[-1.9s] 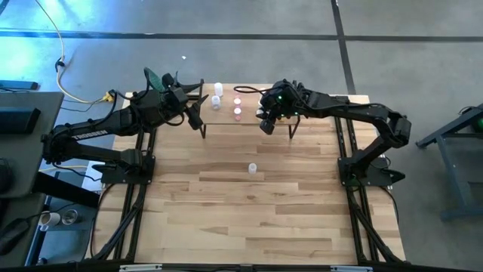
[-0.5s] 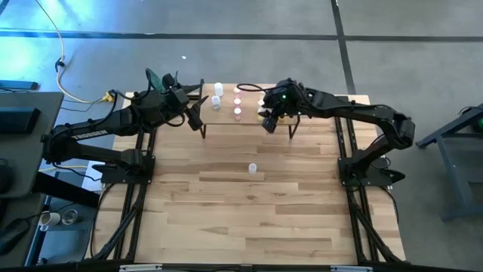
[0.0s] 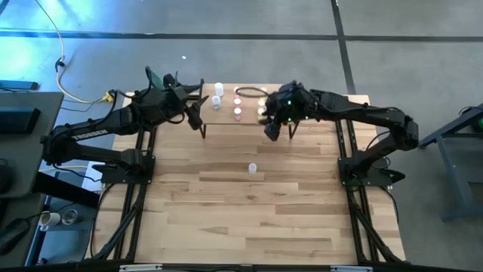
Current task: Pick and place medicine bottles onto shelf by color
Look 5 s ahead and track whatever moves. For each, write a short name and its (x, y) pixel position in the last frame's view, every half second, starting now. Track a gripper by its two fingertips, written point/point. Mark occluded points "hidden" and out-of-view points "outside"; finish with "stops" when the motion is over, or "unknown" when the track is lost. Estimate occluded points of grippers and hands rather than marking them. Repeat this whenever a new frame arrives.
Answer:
white medicine bottle: (253, 168) (253, 168) (253, 168) (253, 168) (253, 168) (252, 168) (252, 168) (250, 168) (239, 172) (230, 175) (226, 174)
robot's left gripper: (202, 86)/(209, 96) (205, 92)/(210, 102) (204, 93)/(209, 103) (204, 96)/(208, 106) (204, 101)/(209, 110) (204, 101)/(208, 110) (204, 101)/(208, 110) (203, 104)/(208, 113) (204, 119)/(206, 128) (205, 142)/(205, 151) (209, 158)/(208, 167)
robot's right gripper: (259, 121)/(262, 114) (261, 154)/(265, 148) (264, 178)/(269, 173) (272, 179)/(277, 175) (265, 177)/(270, 169) (257, 175)/(262, 167) (249, 174)/(253, 167) (248, 173)/(251, 168) (239, 179)/(241, 176) (229, 184)/(230, 179) (224, 179)/(224, 173)

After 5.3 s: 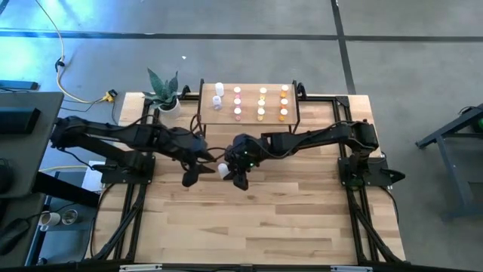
white medicine bottle: (224, 171) (224, 171) (223, 171) (223, 171) (223, 167) (217, 150) (213, 131) (214, 123) (216, 116) stops
robot's left gripper: (215, 162)/(214, 172) (222, 165)/(221, 174) (224, 165)/(223, 174) (224, 167)/(223, 173) (222, 162)/(222, 169) (217, 146)/(218, 152) (212, 126)/(214, 133) (209, 114)/(211, 120) (216, 110)/(218, 117) stops
robot's right gripper: (224, 178)/(224, 173) (224, 178)/(225, 173) (223, 178)/(224, 173) (223, 178)/(224, 173) (226, 177)/(227, 167) (229, 166)/(232, 155) (226, 140)/(231, 129) (233, 107)/(241, 97) (241, 93)/(249, 84) (246, 86)/(254, 76) (246, 86)/(254, 76)

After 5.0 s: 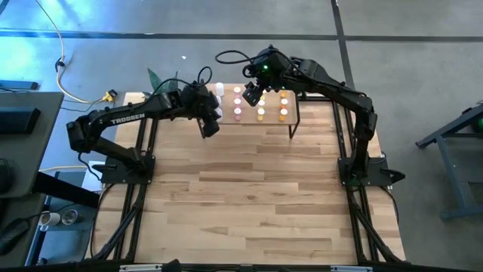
robot's left gripper: (217, 110)/(220, 117) (216, 106)/(220, 114) (213, 97)/(217, 105) (198, 97)/(202, 106) (192, 120)/(194, 129) (193, 132)/(194, 140) (195, 137)/(196, 144) stops
robot's right gripper: (246, 86)/(254, 76) (246, 87)/(254, 77) (247, 88)/(255, 78) (244, 86)/(251, 76) (238, 81)/(246, 72) (246, 80)/(255, 71) (287, 81)/(295, 70) (310, 112)/(316, 103) (310, 131)/(312, 123) (305, 144)/(307, 136) (303, 148)/(305, 140)

